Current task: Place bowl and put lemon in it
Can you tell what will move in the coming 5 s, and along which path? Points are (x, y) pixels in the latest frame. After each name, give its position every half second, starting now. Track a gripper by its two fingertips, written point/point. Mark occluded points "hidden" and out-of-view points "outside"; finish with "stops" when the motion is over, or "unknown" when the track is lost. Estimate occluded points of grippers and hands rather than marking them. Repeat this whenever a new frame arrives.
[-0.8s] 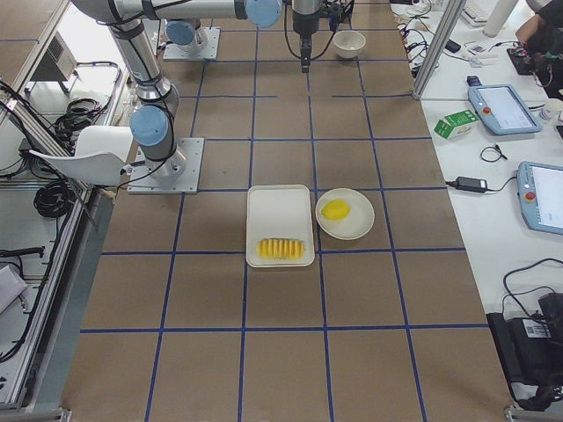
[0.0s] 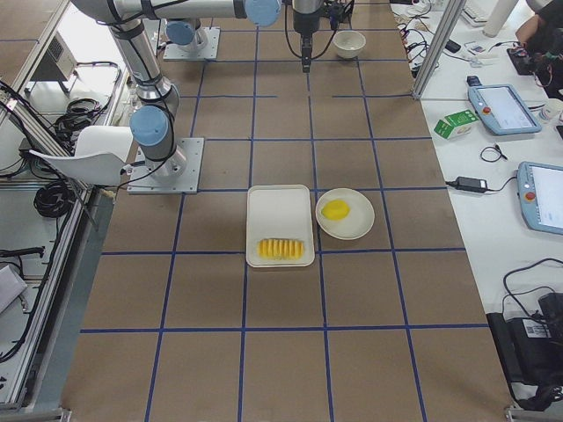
white bowl: (349, 44) (349, 44) (349, 44) (349, 44) (349, 44) (349, 44) (340, 53) (329, 65) (318, 76) (316, 80) (314, 84)
yellow lemon: (335, 210) (335, 210) (335, 210) (335, 210) (335, 210) (335, 210) (332, 179) (328, 140) (324, 104) (325, 88) (326, 75)
left gripper: (306, 72)/(306, 64) (320, 111)/(320, 101) (336, 174)/(336, 163) (344, 207)/(343, 196) (343, 212)/(342, 202) (342, 217)/(341, 207) (337, 188)/(336, 178) (331, 151)/(330, 140) (326, 116)/(325, 105) (326, 100)/(325, 90) (326, 87)/(325, 78)
right gripper: outside outside outside outside outside (347, 43)/(347, 38) (338, 52)/(338, 47) (327, 62)/(327, 58) (317, 70)/(317, 67) (316, 60)/(316, 55) (314, 52)/(314, 46)

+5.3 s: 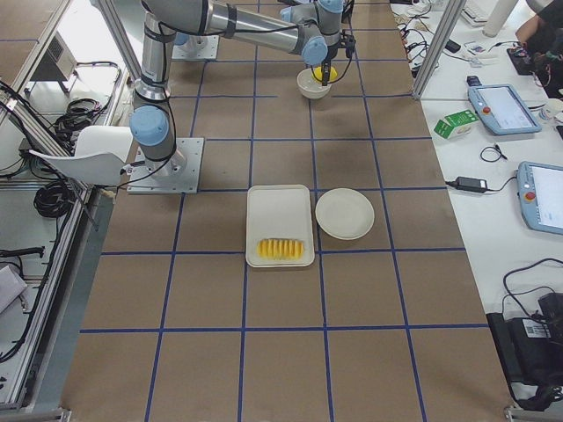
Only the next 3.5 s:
yellow lemon: (325, 74) (320, 76) (316, 80) (315, 84) stops
left gripper: (325, 85)/(325, 76) (320, 86)/(319, 78) (318, 89)/(317, 81) (320, 82)/(319, 75) (315, 78)/(314, 70) (306, 74)/(306, 67) (303, 72)/(303, 64) (302, 71)/(302, 63)

